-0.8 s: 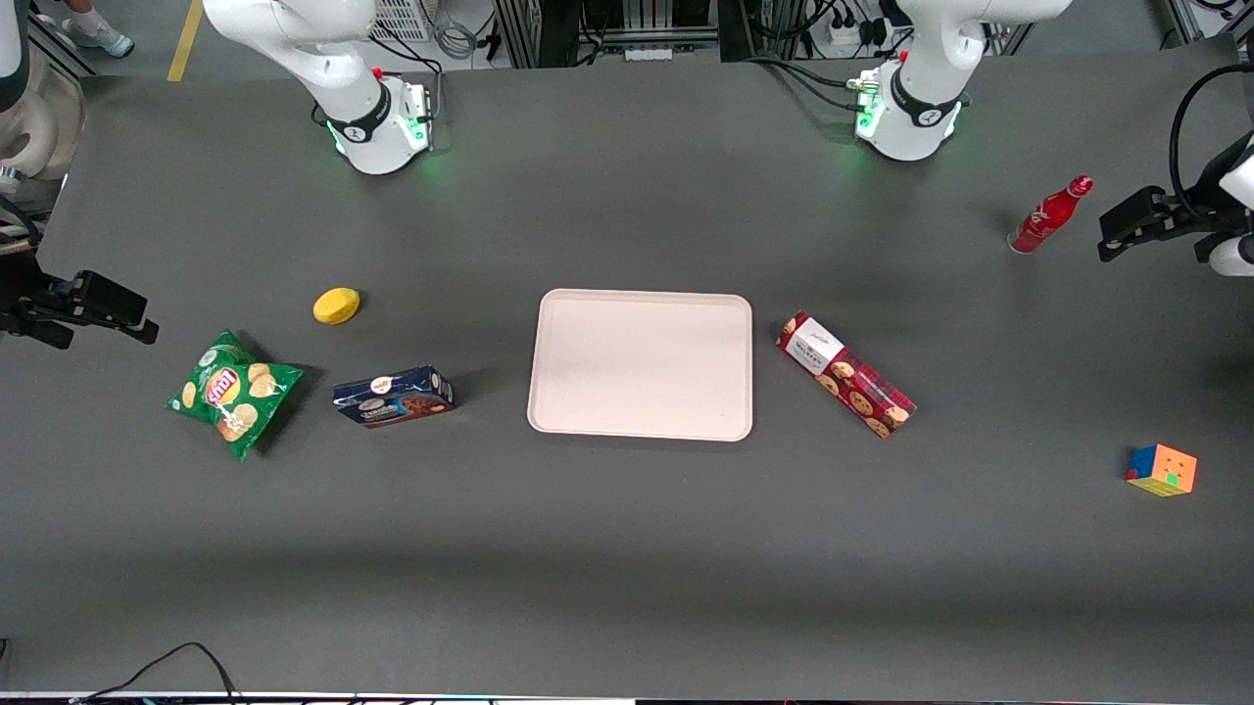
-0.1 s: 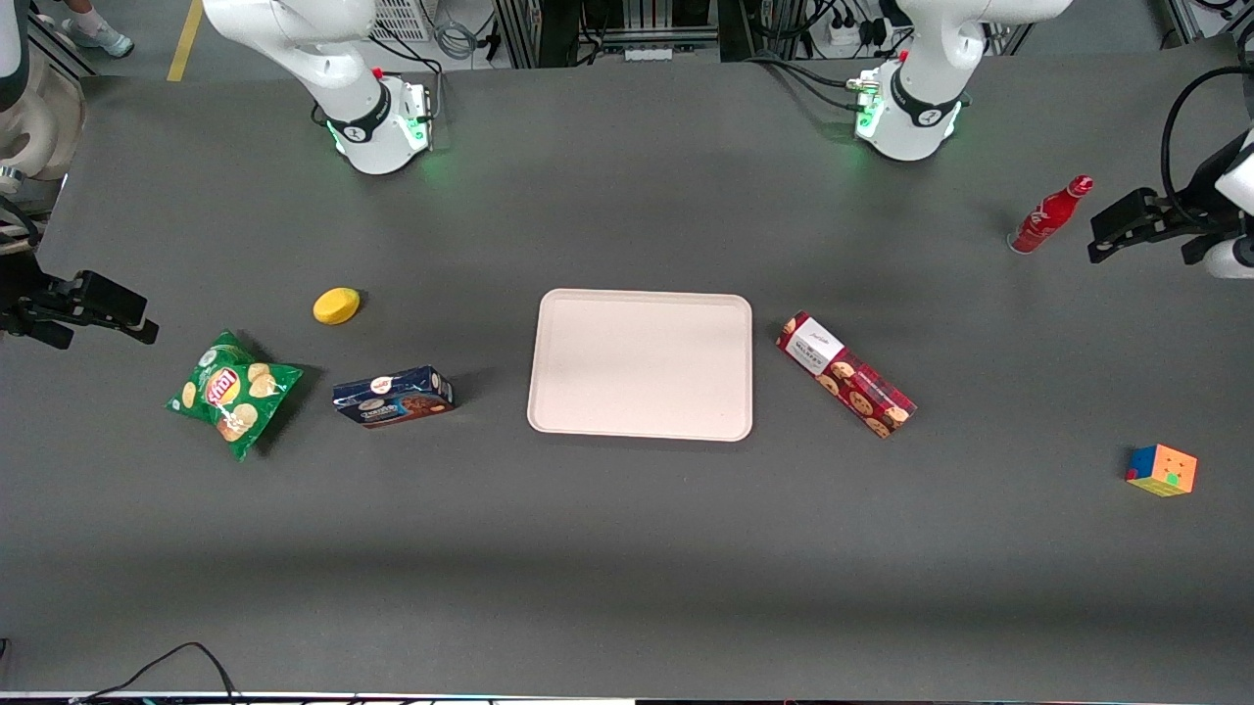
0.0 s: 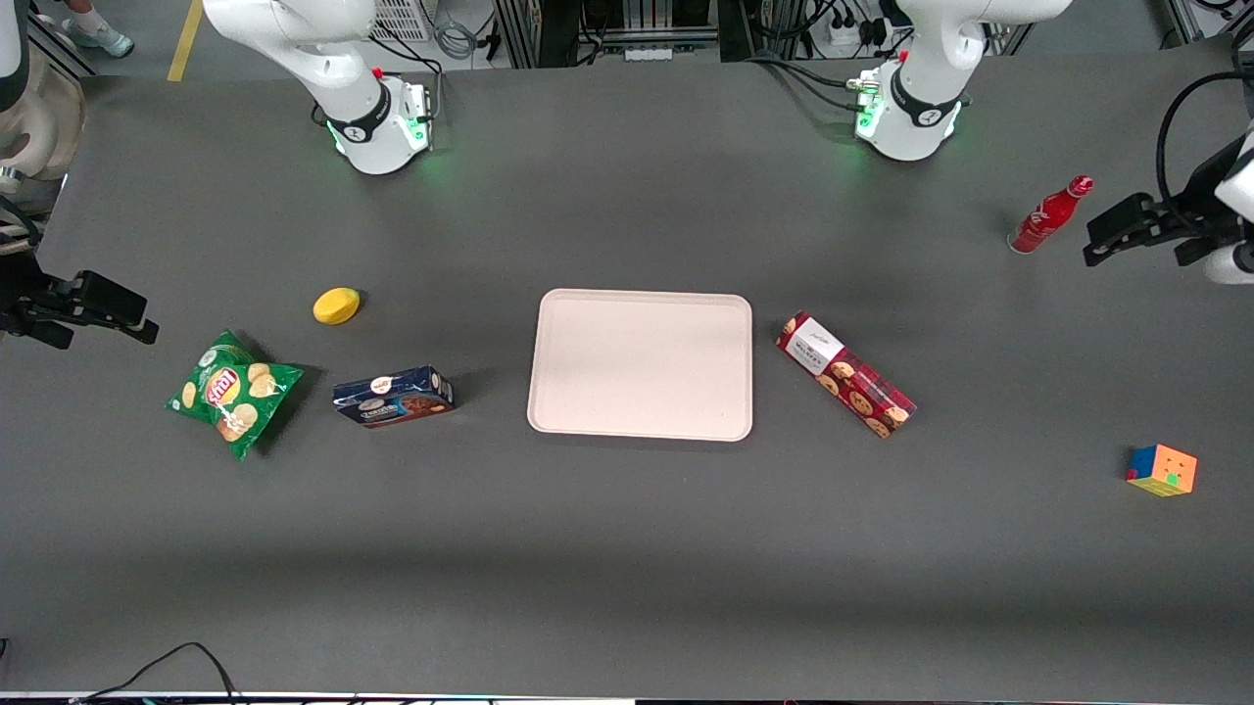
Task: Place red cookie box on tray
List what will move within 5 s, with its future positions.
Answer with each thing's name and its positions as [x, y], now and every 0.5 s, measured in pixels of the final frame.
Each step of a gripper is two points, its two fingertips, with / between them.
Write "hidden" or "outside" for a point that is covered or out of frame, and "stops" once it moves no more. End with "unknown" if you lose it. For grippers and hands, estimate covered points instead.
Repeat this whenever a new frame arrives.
red cookie box: [846, 374] [846, 374] [846, 374] [846, 374] [846, 374] [846, 374] [846, 373] [866, 374] [829, 355] [774, 346] [737, 353]
gripper: [1087, 260]/[1172, 258] [1007, 332]/[1065, 294] [914, 384]/[955, 344] [878, 393]/[911, 353] [850, 398]/[880, 360] [846, 389]/[863, 367] [844, 378]/[851, 371] [862, 380]/[873, 374] [833, 362]/[847, 361] [757, 341]/[770, 342] [732, 350]/[744, 351]

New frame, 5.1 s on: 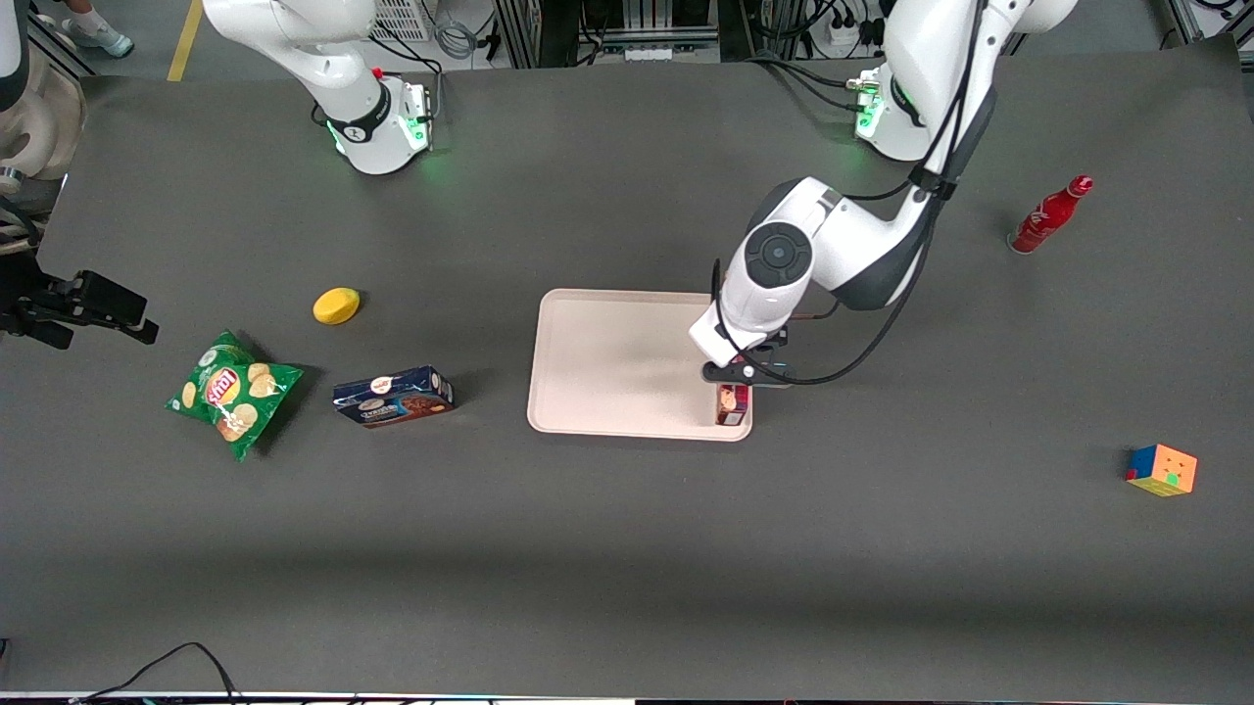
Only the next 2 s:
gripper: [729, 351]/[741, 351] [720, 357]/[731, 357] [720, 357]/[736, 358] [702, 362]/[755, 363] [792, 387]/[854, 379]

